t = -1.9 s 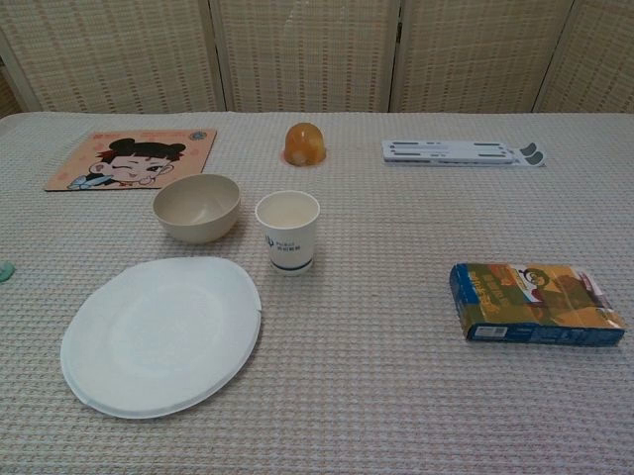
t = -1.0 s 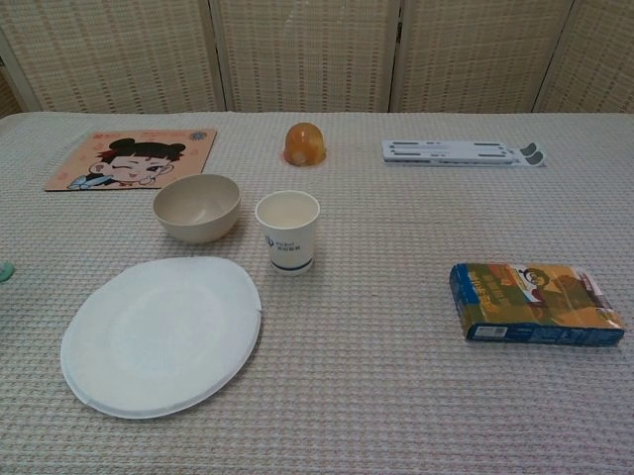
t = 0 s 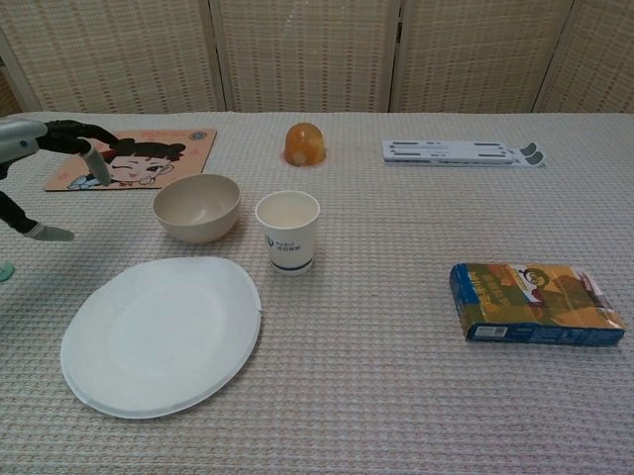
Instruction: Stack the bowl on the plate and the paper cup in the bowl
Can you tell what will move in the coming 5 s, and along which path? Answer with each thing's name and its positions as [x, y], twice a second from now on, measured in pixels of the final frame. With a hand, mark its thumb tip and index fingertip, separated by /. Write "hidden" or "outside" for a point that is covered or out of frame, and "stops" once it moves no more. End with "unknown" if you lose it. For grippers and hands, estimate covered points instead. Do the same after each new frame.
beige bowl: [197, 208] [197, 208] [197, 208] [197, 208] [197, 208] [199, 207] [186, 197] [172, 186] [146, 188] [132, 220] [131, 256]
five-fingered robot hand: [72, 237]/[107, 184] [125, 231]/[155, 191] [150, 242]/[177, 208] [164, 243]/[186, 216] [179, 238]/[185, 220] [187, 236]/[185, 219] [188, 228]/[180, 211] [175, 219]/[165, 203] [144, 231]/[131, 214] [129, 270]/[113, 254] [129, 310]/[112, 294]

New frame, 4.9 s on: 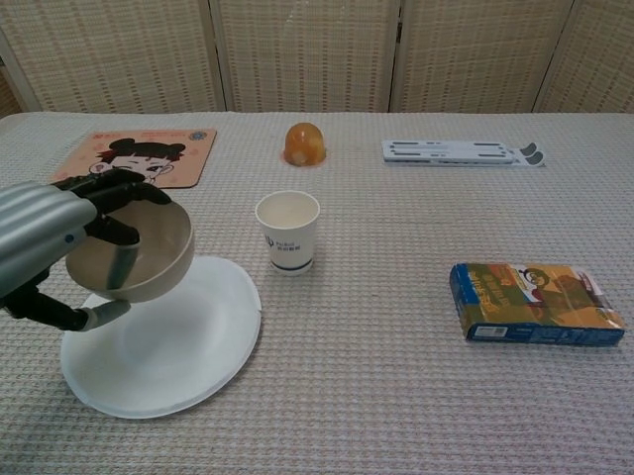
beige bowl: [131, 250] [130, 276] [127, 290] [133, 301] [145, 304] stops
five-fingered robot hand: [129, 305]/[112, 289] [128, 332]/[112, 317] [128, 346]/[113, 330] [134, 356]/[119, 341] [140, 361]/[141, 336] [119, 348]/[152, 294] [106, 300]/[153, 229] [156, 257]/[207, 183] [209, 232]/[263, 160] [229, 225]/[276, 172] [240, 238]/[285, 191]

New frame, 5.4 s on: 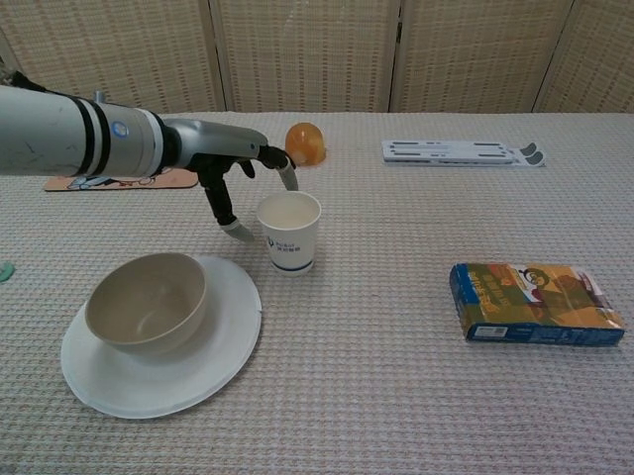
white paper cup: [289, 232] [290, 233] [295, 232] [294, 230] [281, 214] [230, 193] [170, 209] [140, 229] [141, 260] [144, 276] [145, 288]
five-fingered robot hand: [254, 240]/[295, 195] [263, 245]/[301, 199] [277, 249]/[314, 203] [283, 248]/[313, 203] [270, 232]/[299, 186] [219, 212]/[252, 159] [158, 228]/[194, 168] [128, 250]/[166, 187] [129, 280]/[167, 218] [133, 296]/[168, 236] [136, 307]/[176, 243]

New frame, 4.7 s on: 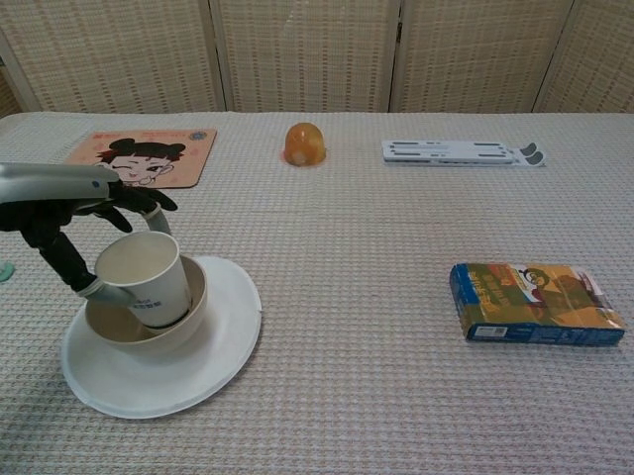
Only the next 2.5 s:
white paper cup: [145, 281] [145, 292] stops
five-fingered robot hand: [135, 300]/[167, 241] [137, 312]/[181, 244] [121, 316]/[177, 231] outside outside outside

